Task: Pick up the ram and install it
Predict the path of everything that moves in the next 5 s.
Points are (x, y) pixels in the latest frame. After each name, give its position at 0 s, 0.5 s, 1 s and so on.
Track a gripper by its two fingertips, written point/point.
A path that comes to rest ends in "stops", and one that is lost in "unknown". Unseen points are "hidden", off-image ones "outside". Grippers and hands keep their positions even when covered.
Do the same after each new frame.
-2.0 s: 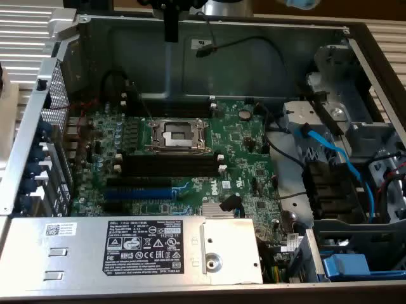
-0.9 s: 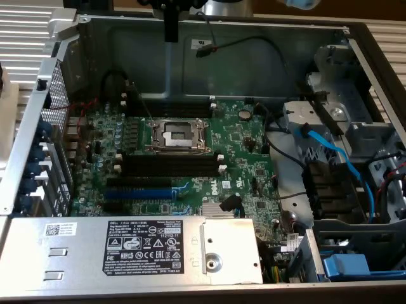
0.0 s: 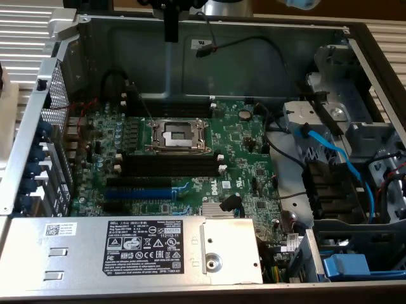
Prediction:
gripper: (168, 42)/(168, 42) (167, 32)/(167, 32) (155, 19)/(154, 19) (153, 19)/(153, 19) (145, 19)/(144, 19) (134, 20)/(134, 20) (101, 19)/(101, 19) (62, 18)/(62, 18) (22, 17)/(22, 17) outside outside

